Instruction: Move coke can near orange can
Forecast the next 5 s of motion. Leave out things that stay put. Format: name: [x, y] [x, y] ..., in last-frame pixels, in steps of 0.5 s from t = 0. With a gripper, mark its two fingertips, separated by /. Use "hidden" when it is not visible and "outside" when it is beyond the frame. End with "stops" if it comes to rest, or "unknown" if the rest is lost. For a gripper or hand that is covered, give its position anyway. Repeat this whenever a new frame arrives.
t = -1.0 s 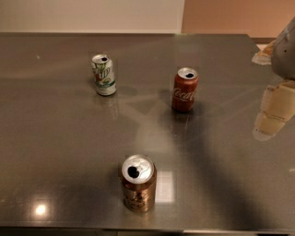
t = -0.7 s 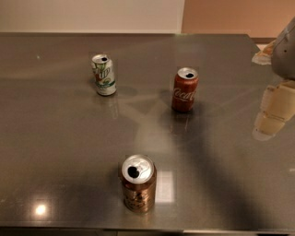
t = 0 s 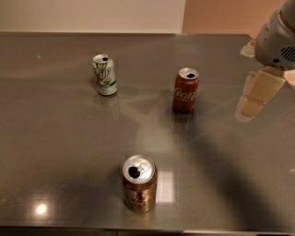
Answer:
red Coca-Cola can: [185, 90] [185, 90] [185, 90] [185, 90] [185, 90] [185, 90] [185, 89] [186, 94] [184, 105] [183, 129] [182, 153]
robot gripper: [242, 118]/[242, 53] [225, 107]/[229, 50] [208, 96]/[216, 48] [198, 95]/[205, 52] [192, 97]/[198, 56] [186, 94]/[190, 66] [184, 90]/[187, 71] [187, 95]/[187, 74] [189, 108]/[182, 83] [190, 135]/[177, 103] [190, 163]/[172, 126]

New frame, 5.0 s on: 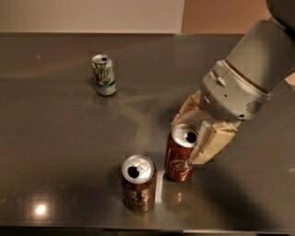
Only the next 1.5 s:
red Coca-Cola can: [182, 153] [181, 165] [179, 173] [178, 173]
robot gripper: [190, 163]/[172, 126] [189, 177]/[170, 139] [189, 186]/[168, 145] [187, 188]/[167, 146]

